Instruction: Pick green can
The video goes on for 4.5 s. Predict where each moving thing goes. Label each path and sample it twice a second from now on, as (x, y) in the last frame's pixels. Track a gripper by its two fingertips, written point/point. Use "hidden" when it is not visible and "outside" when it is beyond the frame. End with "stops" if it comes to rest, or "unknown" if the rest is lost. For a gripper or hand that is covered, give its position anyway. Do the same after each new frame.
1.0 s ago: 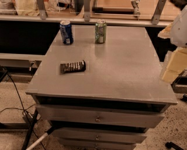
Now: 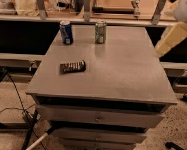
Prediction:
robot gripper: (156, 55)/(164, 12) (149, 39)/(156, 9) (141, 22)/(147, 5) (133, 12)/(138, 4) (124, 13)/(129, 7) (115, 16)/(119, 12) (107, 21)/(111, 16) (99, 25)/(103, 20) (91, 30)/(96, 24) (94, 28)/(97, 24)

